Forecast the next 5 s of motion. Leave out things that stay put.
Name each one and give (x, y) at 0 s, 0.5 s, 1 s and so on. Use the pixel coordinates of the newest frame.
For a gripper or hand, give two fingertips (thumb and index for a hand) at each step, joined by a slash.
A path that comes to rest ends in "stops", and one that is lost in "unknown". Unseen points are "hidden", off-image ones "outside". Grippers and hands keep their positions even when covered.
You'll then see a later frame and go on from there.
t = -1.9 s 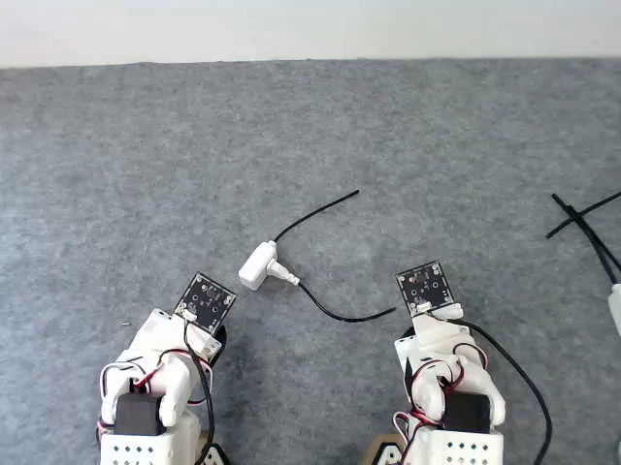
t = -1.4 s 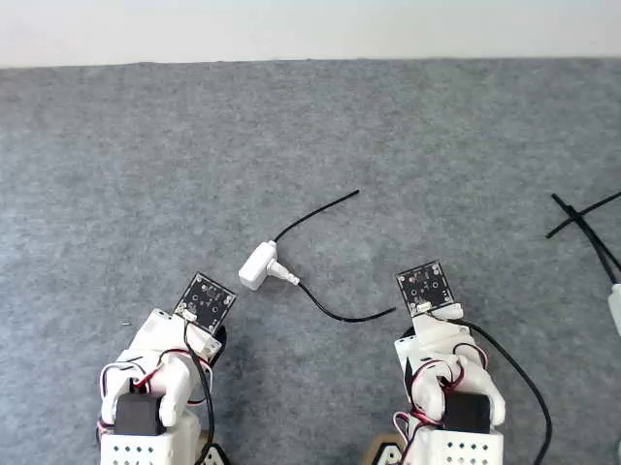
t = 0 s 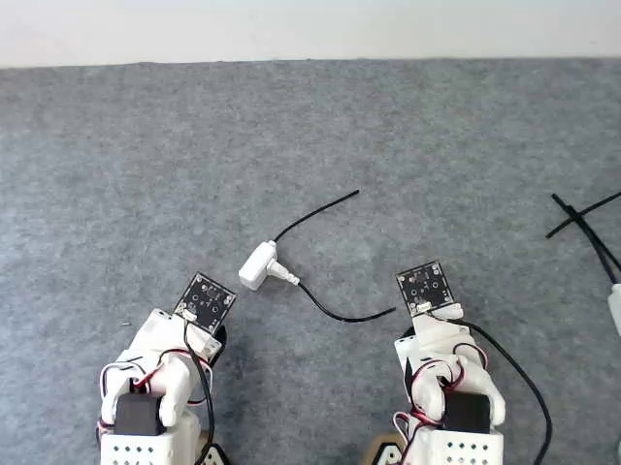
left gripper: (213, 327)/(222, 332) (213, 327)/(222, 332) (213, 327)/(222, 332) (213, 327)/(222, 332) (213, 327)/(222, 332) (213, 327)/(222, 332) (213, 327)/(222, 332) (211, 317)/(228, 330) (201, 298)/(232, 332) (195, 285)/(230, 325) (213, 273)/(250, 313)

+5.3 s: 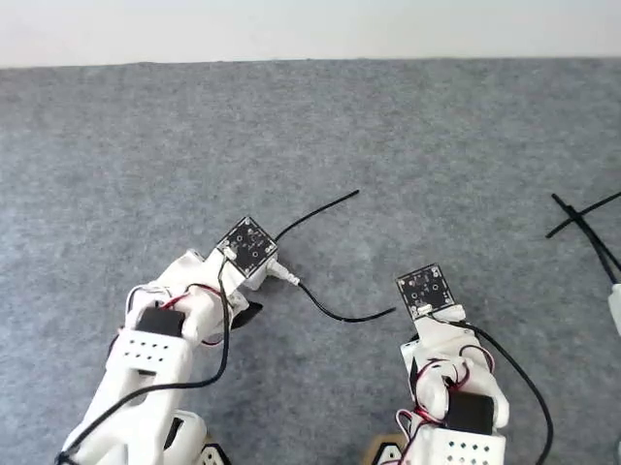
white socket with inserted plug: (267, 266) (267, 266) (267, 266) (267, 266) (275, 265) (436, 239) (546, 176) (567, 142) stops
left gripper: (223, 265)/(262, 306) (220, 268)/(260, 307) (212, 265)/(256, 297) (204, 260)/(251, 287) stops
human hand: outside outside outside (410, 305)/(395, 286) (416, 288)/(406, 275) outside outside outside outside outside (448, 268)/(436, 233)

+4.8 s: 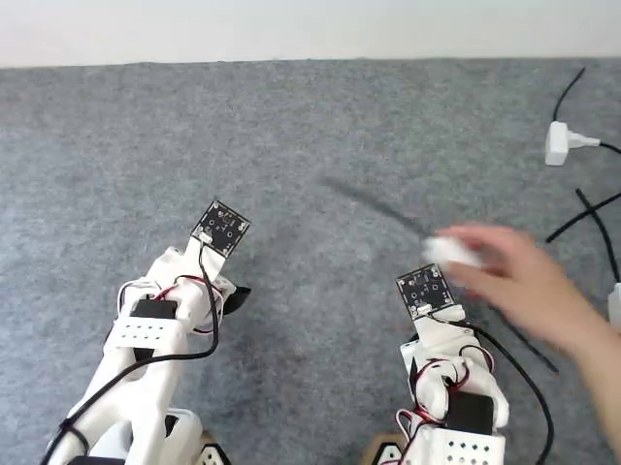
white socket with black cord: (454, 254) (394, 285) (334, 316) (286, 341) stops
white plug with black cord: (462, 271) (397, 274) (332, 276) (280, 278) stops
left gripper: (204, 260)/(250, 289) (203, 261)/(250, 290) (203, 262)/(250, 292) (205, 265)/(253, 299) (217, 279)/(269, 327) (241, 295)/(269, 351) (264, 311)/(269, 374) (278, 318)/(276, 384) (289, 319)/(284, 386) (293, 303)/(294, 371) (295, 295)/(300, 361)
right gripper: (417, 334)/(427, 330) (417, 334)/(427, 330) (417, 334)/(427, 330) (418, 333)/(427, 330) (419, 329)/(429, 325) (414, 328)/(424, 324) (409, 328)/(418, 323) stops

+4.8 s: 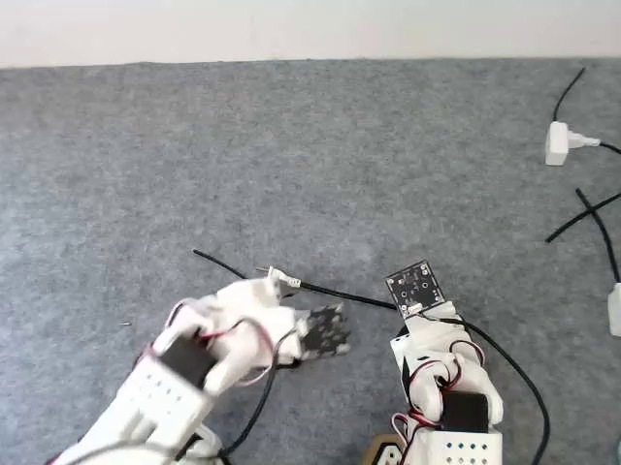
white socket with black cord: (286, 341) (284, 335) (282, 330) (281, 323) (286, 310) (290, 296) (293, 275) (285, 257) stops
white plug with black cord: (280, 278) (280, 278) (280, 278) (280, 278) (280, 278) (280, 278) (280, 268) (278, 254) (278, 250) stops
left gripper: (296, 294)/(300, 361) (294, 297)/(299, 361) (291, 300)/(298, 361) (288, 301)/(297, 356) (284, 288)/(295, 329) (279, 276)/(293, 302) (278, 264)/(293, 289) (258, 249)/(274, 276) (260, 246)/(276, 278) (268, 247)/(283, 286) (273, 246)/(287, 290)

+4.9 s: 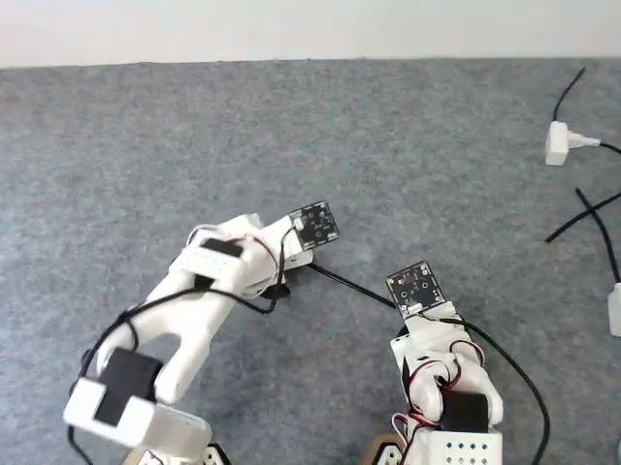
white socket with black cord: (287, 258) (293, 251) (298, 244) (302, 239) (304, 239) (304, 238) (288, 237) (252, 253) (240, 258) stops
white plug with black cord: (278, 249) (278, 239) (278, 229) (278, 223) stops
left gripper: (275, 247)/(289, 292) (264, 243)/(278, 285) (254, 240)/(267, 277) (257, 235)/(269, 271) (281, 229)/(289, 265) (297, 223)/(303, 257) (279, 222)/(284, 252) (240, 239)/(247, 268) (228, 242)/(241, 277) (235, 225)/(253, 267) (268, 222)/(268, 267)

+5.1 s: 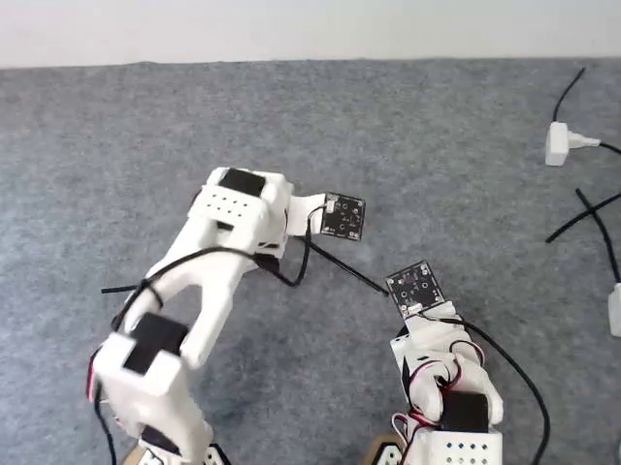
white plug with black cord: (278, 223) (278, 223) (279, 220) (279, 219) (299, 213) (311, 221) (308, 239) (318, 261) (336, 287) (351, 284) (347, 236)
left gripper: (276, 223)/(271, 268) (285, 212)/(278, 259) (291, 210)/(285, 241) (292, 212)/(289, 232) (311, 205)/(309, 225) (325, 214)/(322, 235) (326, 234)/(322, 255) (345, 257)/(342, 277) (377, 284)/(373, 302) (397, 279)/(395, 296) (389, 219)/(394, 238)
right gripper: (408, 327)/(417, 323) (408, 327)/(417, 323) (408, 327)/(417, 323) (408, 327)/(417, 323) (408, 327)/(417, 323) (408, 327)/(417, 323) (408, 327)/(417, 323) (408, 327)/(417, 323) (408, 327)/(417, 323) (413, 304)/(435, 295) (424, 254)/(465, 240)

